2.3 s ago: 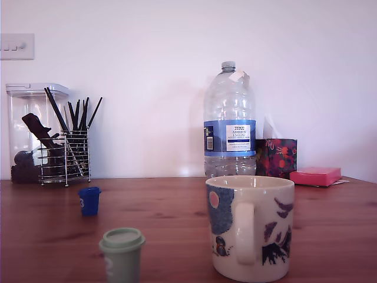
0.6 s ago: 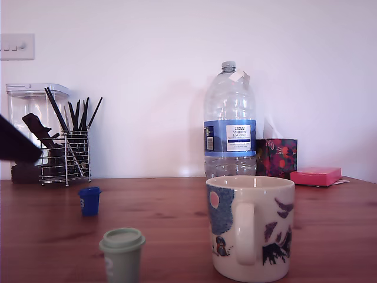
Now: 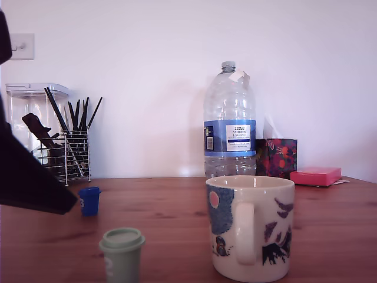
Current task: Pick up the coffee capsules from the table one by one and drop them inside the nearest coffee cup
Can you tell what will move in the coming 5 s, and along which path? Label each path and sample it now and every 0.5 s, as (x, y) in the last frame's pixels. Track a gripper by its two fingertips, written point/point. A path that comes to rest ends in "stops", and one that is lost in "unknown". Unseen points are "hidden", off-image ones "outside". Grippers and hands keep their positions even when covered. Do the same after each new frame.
green coffee capsule: (123, 257) (123, 257) (123, 257) (123, 257) (122, 256) (121, 255) (125, 248) (148, 213) (187, 131) (224, 99) (248, 143)
black robot gripper: (71, 206)/(67, 200) (96, 230)/(88, 217) (121, 253)/(109, 234) (132, 272)/(119, 248) (136, 274)/(123, 253) (139, 270)/(127, 253) (142, 264)/(131, 248) (165, 223)/(153, 213) (205, 137)/(191, 136) (242, 102)/(227, 105) (267, 148)/(249, 146)

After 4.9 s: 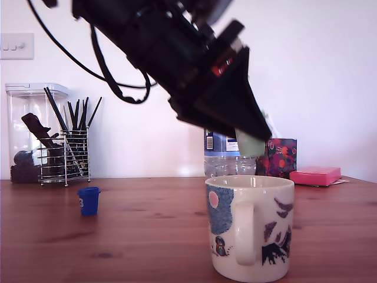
green coffee capsule: (249, 133) (244, 163) hidden hidden hidden hidden hidden hidden hidden hidden hidden
black robot gripper: (269, 137)/(251, 137) (262, 169)/(246, 166) (257, 173)/(240, 172) (252, 177)/(235, 179) (191, 139)/(180, 140) (131, 100)/(125, 100) (79, 119)/(75, 119) (69, 144)/(65, 144) (70, 171)/(64, 171) (99, 197)/(83, 195) (110, 210)/(95, 208)

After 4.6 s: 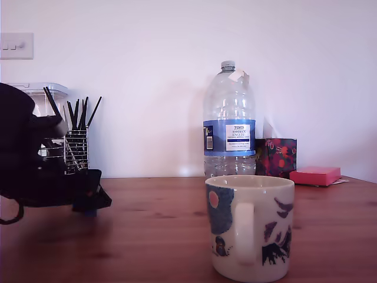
blue coffee capsule: (90, 201) hidden hidden (127, 157) (196, 111) (223, 108) hidden hidden hidden hidden hidden
black robot gripper: (110, 203)/(90, 202) (110, 211)/(97, 209) (117, 205)/(106, 204) (140, 168)/(130, 168) (212, 126)/(198, 128) (241, 125)/(225, 128) (247, 124)/(227, 127) (251, 120)/(227, 123) (250, 116)/(228, 119) (231, 105)/(225, 106) (202, 107)/(197, 107)

